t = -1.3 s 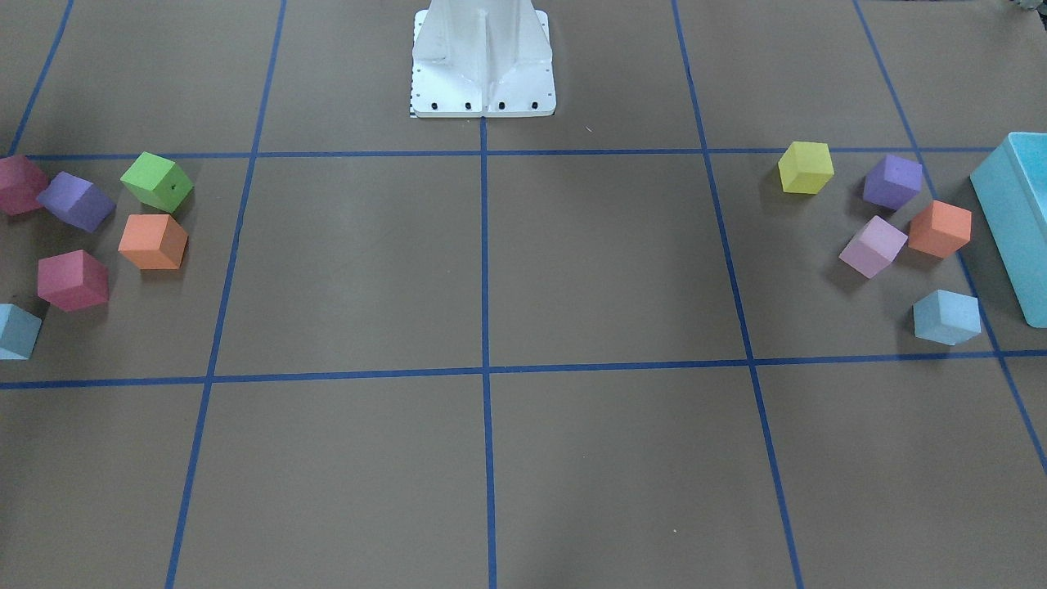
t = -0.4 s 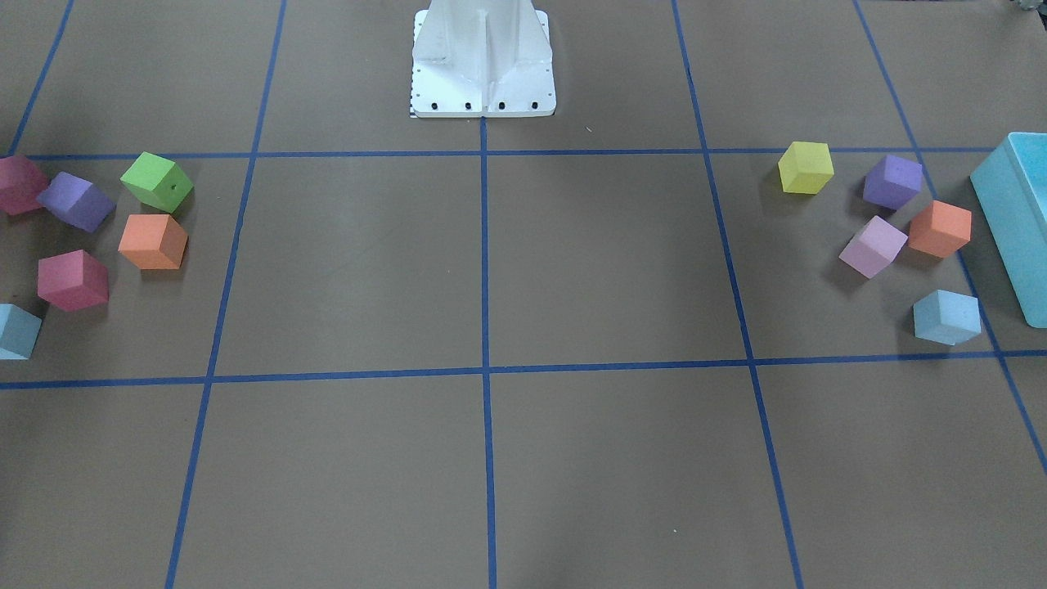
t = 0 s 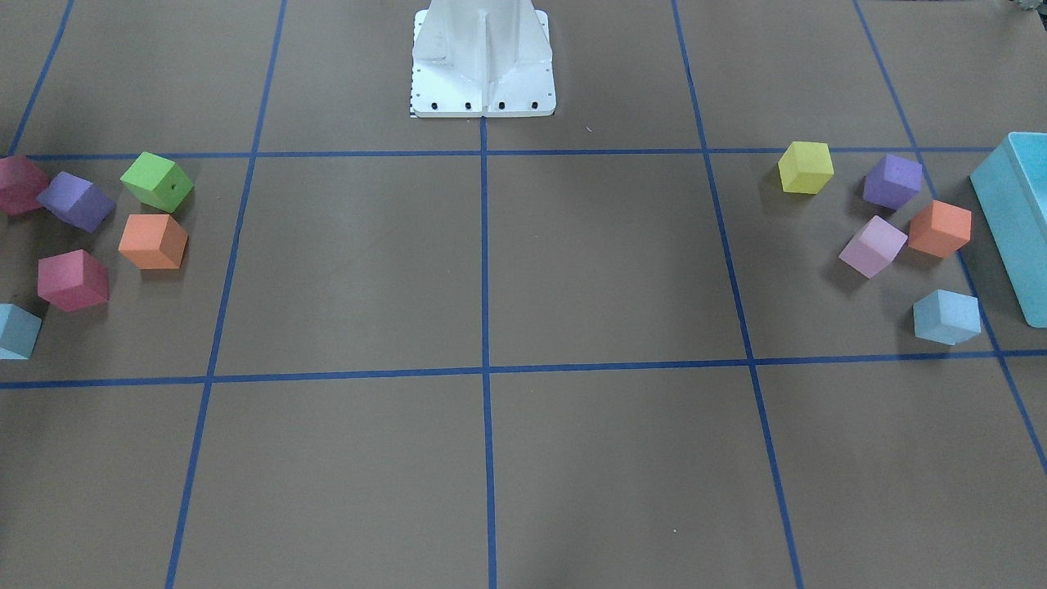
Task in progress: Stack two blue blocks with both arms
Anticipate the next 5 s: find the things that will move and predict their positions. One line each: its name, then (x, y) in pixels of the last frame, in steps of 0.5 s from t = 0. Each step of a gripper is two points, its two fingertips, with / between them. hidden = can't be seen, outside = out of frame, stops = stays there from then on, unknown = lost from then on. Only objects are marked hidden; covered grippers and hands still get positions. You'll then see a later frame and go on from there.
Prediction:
robot's left gripper: outside outside/(1032, 294) outside/(1020, 302) stops
robot's right gripper: outside outside outside outside outside outside outside (5, 335)/outside (7, 337)/outside (11, 340)/outside (18, 342)/outside

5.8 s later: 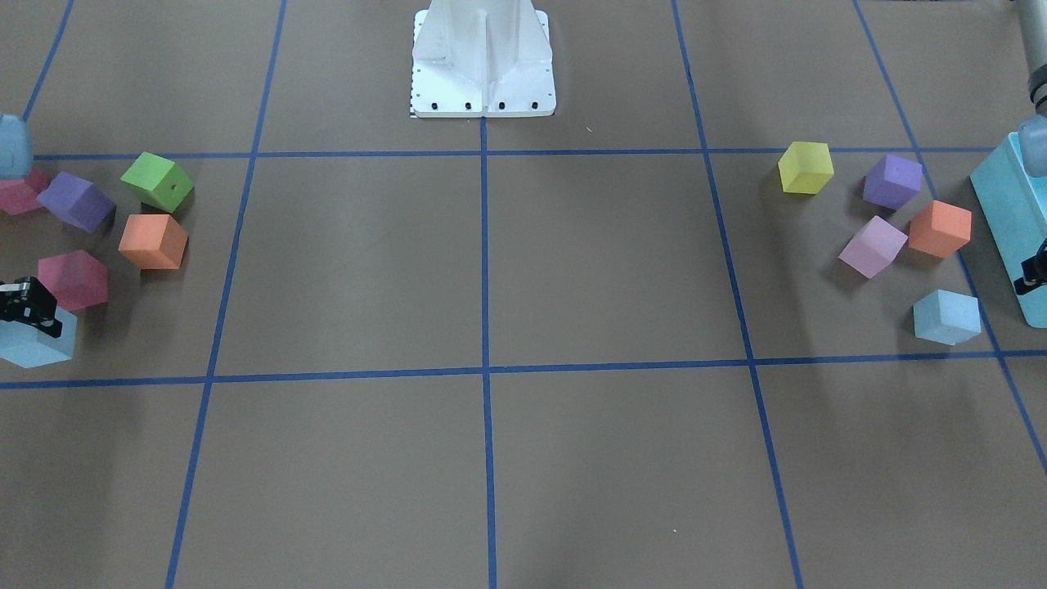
light blue block: (38, 337) (129, 306) (220, 275) (300, 249) (354, 233) (397, 223) (427, 219) (451, 217) (460, 220) (470, 224) (473, 226)
robot's left gripper: outside/(1018, 290) outside/(1010, 289) (1024, 300)/(968, 298) (1013, 310)/(957, 307) (996, 320)/(939, 315) (991, 327)/(934, 321) (990, 323)/(934, 318) (986, 322)/(931, 318) (971, 321)/(924, 317) (963, 322)/(923, 319) (952, 329)/(918, 326)
robot's right gripper: (58, 326)/(13, 334) (140, 283)/(93, 292) (243, 263)/(200, 269) (317, 249)/(277, 253) (365, 237)/(327, 237) (422, 227)/(386, 226) (457, 224)/(421, 222) (468, 220)/(433, 217) (482, 225)/(448, 221) (485, 230)/(452, 226) (490, 231)/(458, 227)

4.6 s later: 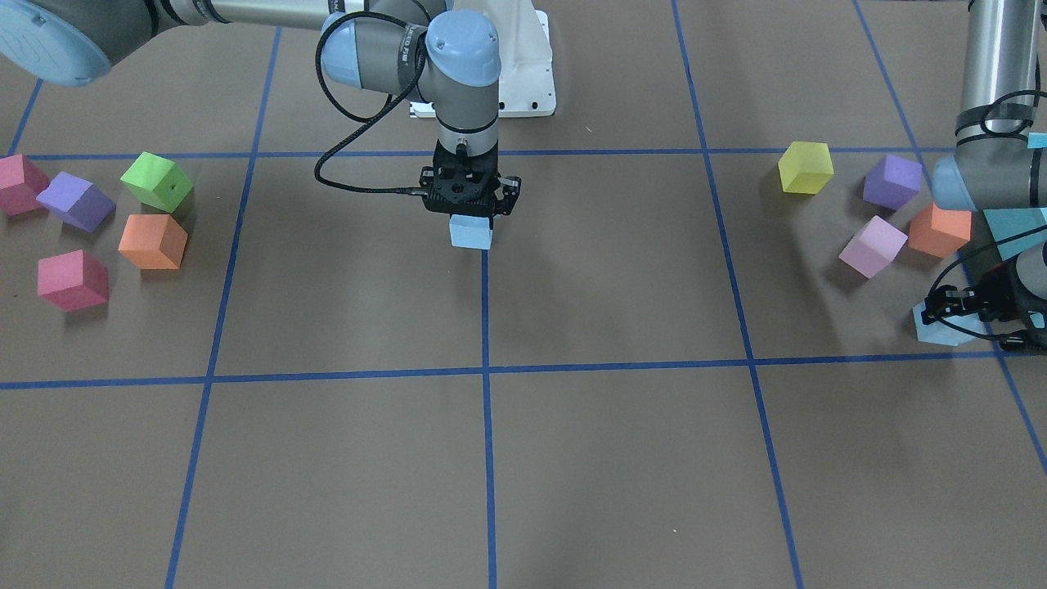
light blue block: (471, 224) (474, 227) (477, 230) (482, 234) stops
light blue block: (947, 317) (930, 323) (913, 327) (901, 322) (889, 318) (772, 293) (674, 270) (619, 251) (564, 232) (524, 220) (510, 218)
robot's left gripper: (961, 323)/(923, 319) (950, 330)/(915, 326) (919, 331)/(887, 328) (910, 327)/(878, 325) (899, 320)/(866, 320) (813, 291)/(777, 293) (668, 268)/(632, 272) (593, 246)/(557, 251) (549, 224)/(512, 228) (532, 215)/(497, 215) (518, 212)/(483, 211)
robot's right gripper: (487, 230)/(454, 226) (490, 231)/(458, 228) (496, 239)/(463, 237) (503, 243)/(468, 242) (504, 239)/(447, 238) (438, 248)/(377, 249) (362, 275)/(296, 278) (334, 285)/(267, 290) stops

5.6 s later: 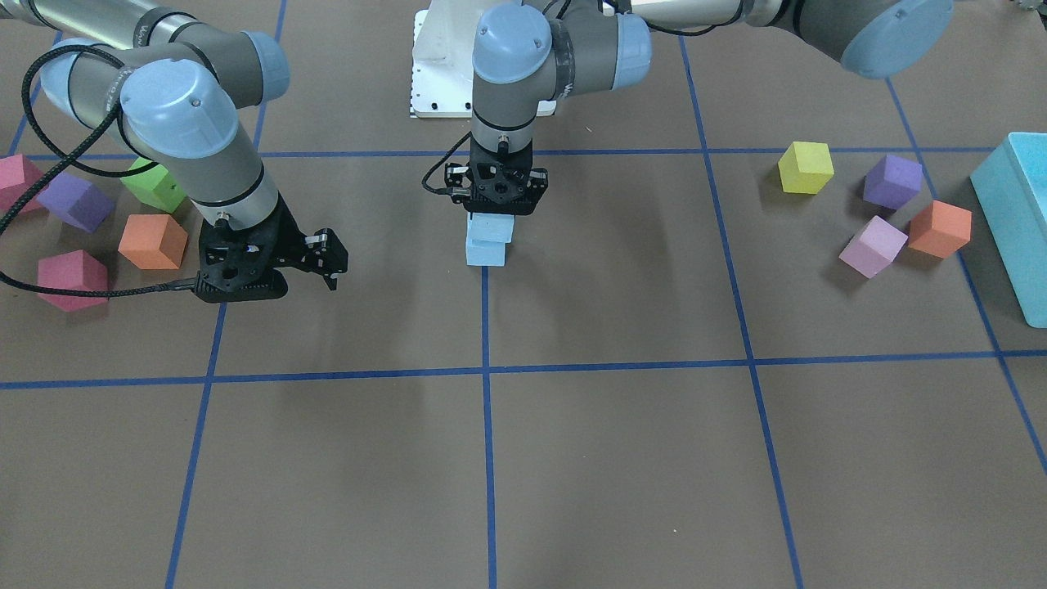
robot's left gripper: (509, 221)/(475, 220) (504, 222)/(469, 219) (506, 224)/(471, 222) (505, 225)/(470, 223) (505, 225)/(468, 223) (518, 225)/(460, 222) (537, 236)/(477, 232) (631, 282)/(567, 275) (820, 307)/(750, 296) (1027, 280)/(956, 264) outside
robot's right gripper: (329, 288)/(261, 292) (329, 288)/(261, 293) (330, 288)/(263, 292) (331, 287)/(264, 292) (331, 287)/(264, 292) (331, 287)/(264, 292) (334, 282)/(267, 288) (264, 295)/(191, 307) (103, 308)/(19, 317) outside outside

